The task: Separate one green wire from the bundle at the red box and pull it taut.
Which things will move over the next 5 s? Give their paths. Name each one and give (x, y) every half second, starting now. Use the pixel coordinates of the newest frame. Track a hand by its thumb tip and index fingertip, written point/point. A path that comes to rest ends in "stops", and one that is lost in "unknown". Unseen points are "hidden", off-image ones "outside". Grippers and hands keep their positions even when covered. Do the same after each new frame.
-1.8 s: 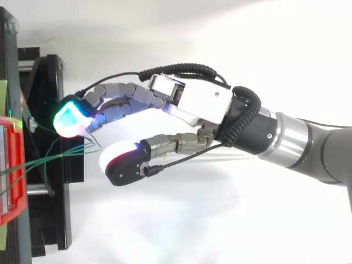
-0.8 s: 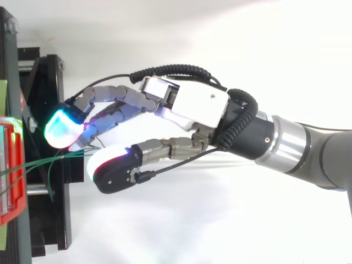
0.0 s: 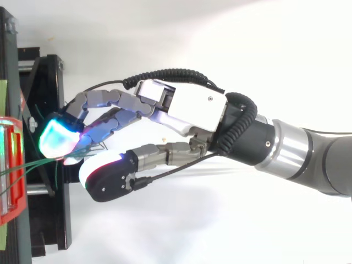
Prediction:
green wire: (56, 158) (64, 164) (67, 171) (68, 173) (62, 170) (64, 170) (71, 173) (75, 166) (68, 169) (71, 174) (75, 179)
green wire bundle: (53, 160) (58, 166) (61, 172) (63, 175) (57, 173) (59, 173) (66, 175) (69, 169) (64, 172) (66, 177) (70, 182)
five-fingered robot hand: (83, 179)/(53, 156) (90, 200)/(69, 179) (74, 208)/(58, 192) (65, 204)/(53, 193) (69, 178)/(58, 168) (71, 198)/(59, 182) (64, 218)/(48, 197) (62, 208)/(45, 192) (71, 196)/(58, 185) (71, 198)/(61, 190) (68, 204)/(62, 198)

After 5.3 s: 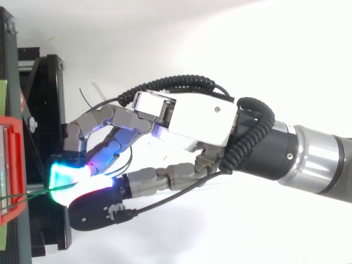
green wire: (78, 183) (83, 180) (87, 177) (88, 177) (89, 177) (90, 178) (89, 178) (90, 179) (90, 177) (92, 174) (92, 170)
green wire bundle: (73, 186) (77, 183) (81, 181) (82, 181) (83, 182) (84, 182) (84, 182) (84, 182) (85, 181) (86, 178) (86, 174)
five-fingered robot hand: (67, 207)/(62, 202) (72, 207)/(68, 200) (77, 207)/(73, 197) (81, 210)/(76, 197) (85, 213)/(79, 197) (90, 217)/(83, 196) (87, 206)/(83, 195) (87, 204)/(84, 196) (90, 204)/(85, 193) (95, 201)/(89, 188) (92, 184)/(91, 182)

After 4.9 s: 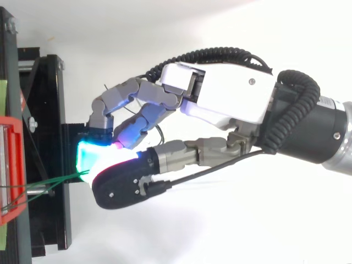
green wire: (92, 170) (92, 170) (92, 185) (96, 199) (95, 198) (98, 193) (99, 186) (101, 208) (105, 215) (105, 209) (104, 199)
green wire bundle: (86, 174) (86, 174) (86, 188) (90, 203) (89, 202) (92, 195) (93, 188) (94, 210) (98, 218) (98, 211) (97, 202)
five-fingered robot hand: (92, 184)/(91, 183) (95, 183)/(91, 178) (96, 200)/(92, 186) (85, 212)/(76, 206) (89, 212)/(76, 205) (102, 209)/(89, 201) (100, 204)/(90, 201) (91, 234)/(82, 228) (98, 247)/(88, 234) (92, 242)/(87, 232) (88, 229)/(87, 224)

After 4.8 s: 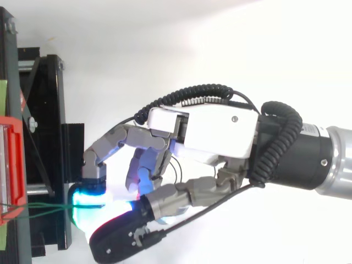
green wire: (105, 205) (102, 191) (100, 177) (100, 176) (102, 184) (102, 185) (104, 183) (106, 182) (108, 184) (108, 178) (107, 172)
green wire bundle: (98, 207) (96, 193) (94, 179) (94, 179) (96, 188) (97, 188) (98, 185) (100, 185) (101, 186) (101, 181) (101, 176)
five-fingered robot hand: (89, 239)/(86, 230) (88, 214)/(89, 214) (88, 188)/(91, 197) (91, 185)/(93, 191) (97, 196)/(96, 191) (100, 199)/(101, 198) (99, 204)/(102, 203) (105, 214)/(104, 205) (115, 226)/(108, 206) (108, 213)/(108, 201) (100, 193)/(107, 193)

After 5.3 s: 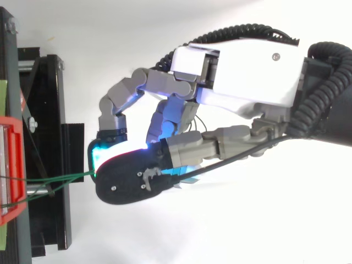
green wire bundle: (100, 172) (101, 170) (103, 176) (103, 173) (103, 172) (103, 176) (102, 176) (102, 182) (101, 184) stops
five-fingered robot hand: (95, 176)/(107, 186) (103, 193)/(109, 186) (109, 201)/(113, 191) (107, 193)/(113, 187) (111, 195)/(113, 186) (118, 206)/(115, 188) (107, 191)/(113, 185) (113, 200)/(112, 186) (113, 198)/(112, 185) (102, 177)/(111, 183) (105, 183)/(111, 183)

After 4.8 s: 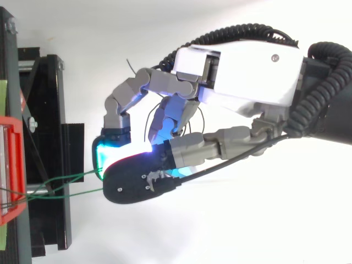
green wire: (108, 167) (108, 180) (109, 185) (110, 185) (108, 187) (107, 185) (108, 183) (108, 180) stops
green wire bundle: (100, 184) (100, 188) (101, 191) (102, 193) (101, 195) (99, 194) (100, 192) (100, 193) (101, 197) stops
five-fingered robot hand: (102, 177)/(111, 183) (110, 192)/(111, 184) (115, 201)/(113, 186) (118, 206)/(116, 189) (113, 203)/(114, 192) (102, 189)/(108, 190) (106, 204)/(107, 189) (110, 206)/(106, 187) (113, 209)/(105, 188) (102, 194)/(105, 187) (101, 189)/(105, 185)

